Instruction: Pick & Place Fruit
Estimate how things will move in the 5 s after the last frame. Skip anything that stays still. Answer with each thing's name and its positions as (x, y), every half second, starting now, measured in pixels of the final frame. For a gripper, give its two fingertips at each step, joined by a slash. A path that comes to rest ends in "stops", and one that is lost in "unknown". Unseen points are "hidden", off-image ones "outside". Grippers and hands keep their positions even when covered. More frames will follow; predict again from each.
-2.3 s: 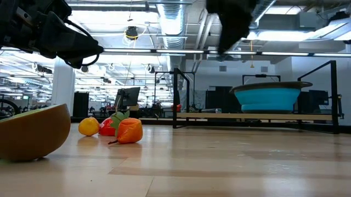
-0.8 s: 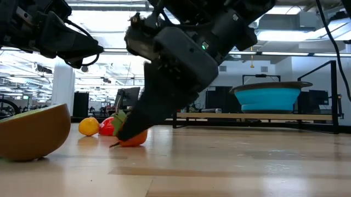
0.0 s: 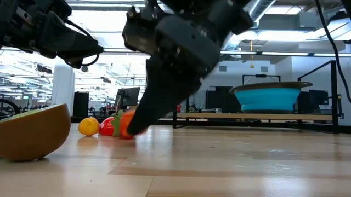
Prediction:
orange toy fruit with stem: (133, 124) (159, 98) (184, 73) (209, 48) (237, 67) hidden hidden hidden hidden hidden hidden
robot's right gripper: (131, 133)/(133, 133) (160, 59)/(161, 63) (209, 45)/(209, 47) (209, 51)/(209, 52) (249, 79)/(250, 79) (259, 90)/(262, 89) (260, 88)/(262, 87) (260, 88)/(262, 87) (260, 88)/(261, 87) (242, 70)/(243, 70) (218, 51)/(219, 52)

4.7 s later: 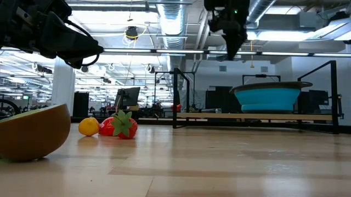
toy strawberry: (124, 126) (124, 126) (124, 126) (124, 126) (124, 126) (124, 126) (124, 126) (124, 126) (128, 126) (152, 127) (162, 127)
robot's left gripper: (102, 50)/(97, 45) (102, 47)/(98, 40) (101, 43)/(96, 35) (87, 35)/(78, 27) (84, 53)/(76, 47) (85, 53)/(77, 48) stops
robot's right gripper: (230, 61)/(231, 61) (207, 41)/(208, 42) outside outside (138, 76)/(139, 76) (131, 81)/(131, 82) (136, 77)/(136, 77) (130, 69)/(134, 78) (115, 96)/(126, 106) (113, 137)/(124, 138) (123, 114)/(131, 118)

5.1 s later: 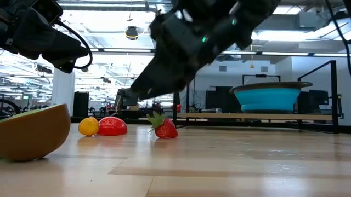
toy strawberry: (163, 127) (163, 127) (163, 127) (163, 127) (163, 127) (162, 126) (161, 126) (159, 113) (163, 113) (171, 123) (176, 127)
robot's right gripper: (130, 93)/(136, 100) (184, 93)/(183, 99) (164, 128)/(166, 129) (163, 127)/(164, 128) (163, 127)/(163, 127) (162, 127)/(163, 127) (162, 126)/(162, 126) (159, 112)/(160, 112) (163, 111)/(163, 111) (175, 125)/(175, 125) (162, 109)/(162, 110)

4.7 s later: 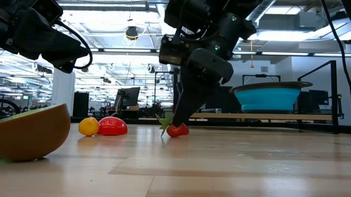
toy strawberry: (174, 126) (177, 127) (177, 127) (180, 127) (183, 127) (182, 124) (179, 119) (147, 123) (140, 124) stops
robot's right gripper: (175, 125)/(174, 125) (162, 109)/(163, 111) (159, 110)/(161, 112) (153, 137)/(155, 135) (159, 135)/(160, 134) (161, 131)/(161, 131) (192, 75)/(192, 75) (193, 81)/(193, 81) (144, 84)/(146, 88) (134, 108)/(141, 106) (133, 120)/(134, 112)

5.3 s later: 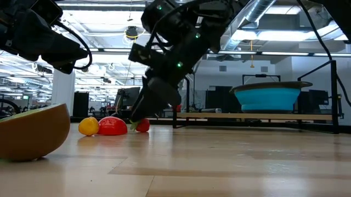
toy strawberry: (140, 124) (140, 124) (188, 123) (198, 123) (208, 123) (214, 123) stops
robot's left gripper: (86, 55)/(79, 49) (86, 55)/(79, 49) (86, 55)/(79, 50) (86, 55)/(79, 50) (86, 56)/(79, 50) (86, 56)/(79, 50) (86, 56)/(79, 50) (86, 55)/(79, 50) (86, 55)/(79, 50) (97, 58)/(93, 56) (103, 61)/(100, 59)
robot's right gripper: (132, 118)/(133, 109) (133, 118)/(133, 112) (132, 132)/(132, 125) (149, 104)/(149, 102) (182, 103)/(182, 103) (196, 100)/(196, 100) (215, 85)/(215, 85) (260, 65)/(260, 65) (234, 99)/(234, 99) (221, 118)/(222, 119) (209, 115)/(222, 122)

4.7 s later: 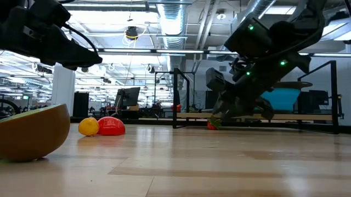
toy strawberry: (214, 123) (214, 123) (214, 123) (215, 123) (224, 116) (241, 99) (258, 82) (269, 71) hidden hidden hidden
robot's right gripper: (213, 114)/(220, 117) (209, 115)/(221, 122) (212, 117)/(220, 121) (215, 118)/(219, 120) (218, 122)/(218, 122) (207, 108)/(207, 108) (249, 65)/(249, 65) (282, 72)/(282, 72) (276, 76)/(283, 74) (231, 56)/(234, 59) (203, 21)/(206, 25)

